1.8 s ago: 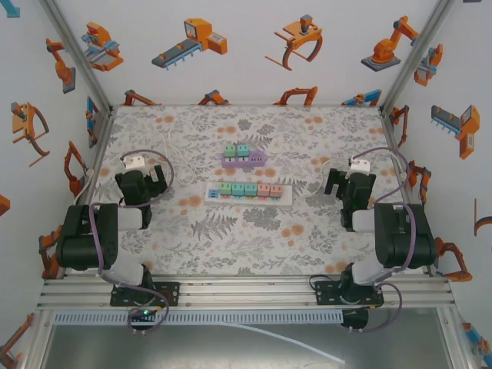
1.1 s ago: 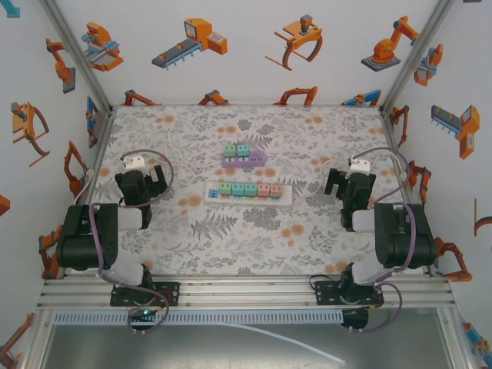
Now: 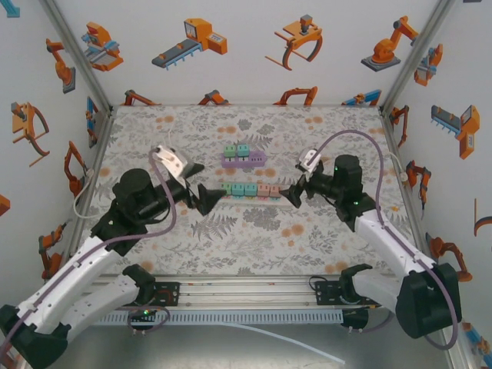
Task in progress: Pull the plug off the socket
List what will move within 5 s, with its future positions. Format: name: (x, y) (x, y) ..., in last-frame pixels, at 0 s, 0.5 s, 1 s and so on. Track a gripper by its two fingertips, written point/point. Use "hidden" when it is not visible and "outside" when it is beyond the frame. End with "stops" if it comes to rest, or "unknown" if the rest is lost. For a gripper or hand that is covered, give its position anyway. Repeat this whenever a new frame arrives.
pink cube plug: (276, 191) (276, 191) (276, 191) (276, 191) (276, 191) (276, 191) (277, 189) (296, 181) (308, 197) (300, 220) (293, 219)
robot's left gripper: (204, 159)/(225, 184) (218, 206)/(222, 241) (215, 202)/(222, 234) (178, 175)/(202, 173) (192, 178)/(207, 174) (196, 183)/(211, 180) (196, 181)/(211, 180) (191, 181)/(207, 180) (207, 176)/(221, 185) (235, 203)/(244, 227) (236, 203)/(246, 230)
robot's right gripper: (278, 183)/(293, 160) (269, 193)/(272, 175) (267, 192)/(267, 184) (266, 193)/(267, 185) (266, 193)/(267, 185) (266, 193)/(267, 185) (266, 189)/(267, 181) (279, 171)/(285, 164) (318, 182)/(323, 184) (305, 207)/(310, 211) (297, 203)/(303, 210)

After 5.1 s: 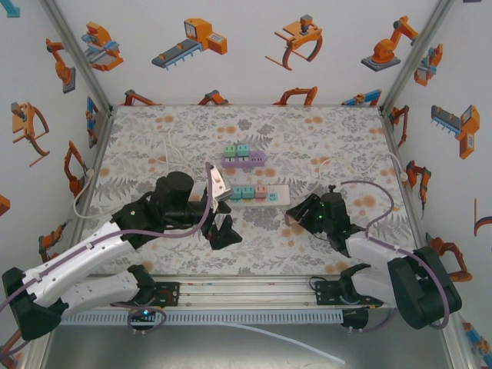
robot's left gripper: (236, 203)/(246, 229) (236, 200)/(247, 226) (227, 188)/(244, 211) (195, 181)/(220, 193) (179, 186)/(203, 185) (188, 189)/(208, 187) (191, 189)/(209, 187) (191, 188)/(209, 187) (190, 188)/(208, 186) (191, 187)/(209, 185) (194, 188)/(212, 186)
robot's right gripper: (297, 202)/(304, 210) (308, 194)/(317, 202) (284, 182)/(297, 172) (264, 189)/(268, 170) (254, 190)/(255, 177) (253, 191)/(253, 183) (253, 190)/(253, 183) (253, 190)/(253, 182) (253, 190)/(253, 182) (256, 192)/(256, 185) (254, 187)/(255, 180)

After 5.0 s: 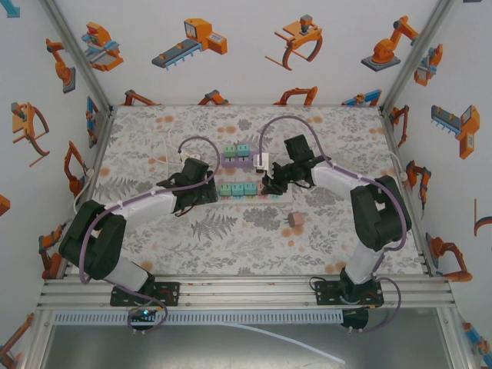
pink cube plug: (263, 188) (264, 188) (260, 177) (270, 182) (274, 206) (276, 220) (279, 223) stops
robot's left gripper: (194, 188)/(212, 186) (194, 189)/(212, 186) (192, 195)/(210, 193) (197, 185)/(217, 187) (223, 199)/(238, 219) (227, 200)/(242, 221) (233, 198)/(249, 219) (232, 195)/(249, 216) (215, 183)/(238, 200) (185, 181)/(214, 186) (176, 186)/(205, 185)
robot's right gripper: (254, 187)/(255, 179) (255, 186)/(255, 179) (255, 174)/(256, 166) (281, 167)/(286, 166) (286, 195)/(291, 199) (279, 205)/(284, 208) (282, 208)/(290, 213) (289, 210)/(298, 216) (293, 193)/(303, 196) (257, 192)/(267, 176) (244, 196)/(243, 178)

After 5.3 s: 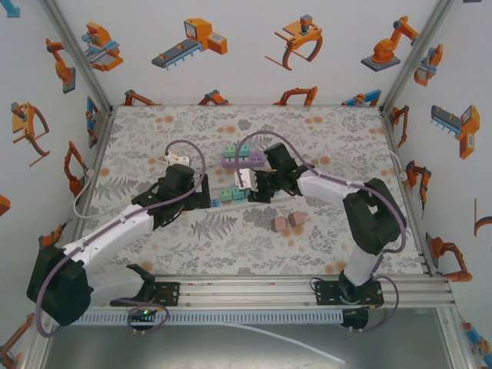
teal cube plug: (251, 191) (251, 191) (251, 192) (252, 193) (252, 190) (255, 183) (269, 188) (267, 205) (260, 222) (259, 227) (260, 229)
robot's left gripper: (180, 187)/(207, 186) (189, 190)/(210, 190) (193, 189)/(213, 189) (194, 189)/(213, 189) (194, 188)/(214, 188) (191, 189)/(211, 189) (192, 180)/(215, 184) (217, 198)/(232, 218) (220, 204)/(233, 227) stops
robot's right gripper: (242, 198)/(241, 184) (241, 195)/(241, 186) (241, 196)/(240, 188) (243, 195)/(242, 187) (243, 193)/(243, 185) (246, 182)/(247, 173) (267, 178)/(273, 173) (276, 191)/(282, 192) (261, 209)/(268, 211) (260, 211)/(267, 213) (260, 213)/(271, 216)

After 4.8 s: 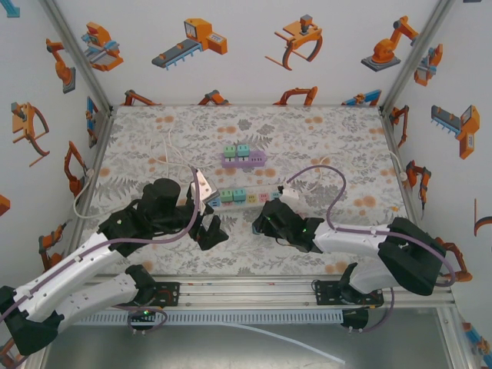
robot's left gripper: (218, 203)/(232, 226) (218, 202)/(231, 225) (211, 196)/(228, 217) (199, 188)/(224, 205) (184, 180)/(212, 186) (188, 182)/(211, 182) (196, 190)/(215, 189) stops
robot's right gripper: (259, 211)/(268, 214) (263, 212)/(274, 215) (268, 202)/(280, 206) (254, 196)/(268, 187) (243, 193)/(247, 176) (234, 193)/(234, 180) (233, 195)/(233, 186) stops

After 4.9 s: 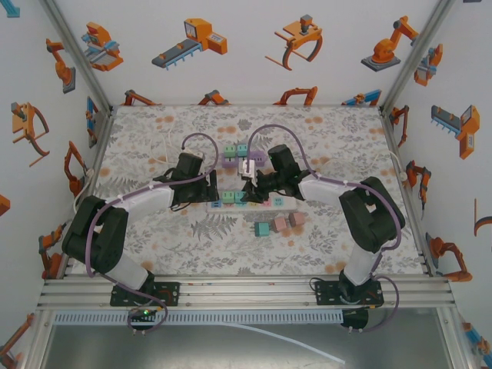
teal cube plug: (241, 198) (241, 190) (241, 183) (244, 176) (243, 198) (237, 221) (236, 228) (237, 230) stops
robot's left gripper: (198, 186)/(216, 186) (199, 187)/(217, 186) (198, 187)/(217, 187) (198, 181)/(218, 184) (202, 189)/(220, 206) (205, 209)/(214, 242) (204, 211)/(213, 243) (203, 211)/(212, 243) (203, 211)/(212, 242) (201, 205)/(214, 235) (195, 192)/(218, 213)
robot's right gripper: (236, 193)/(236, 186) (236, 191)/(237, 184) (237, 183)/(238, 174) (244, 163)/(250, 159) (255, 186)/(262, 187) (242, 210)/(249, 212) (240, 217)/(248, 219) (240, 216)/(247, 219) (244, 218)/(253, 221) (250, 213)/(261, 216) (236, 212)/(255, 196)

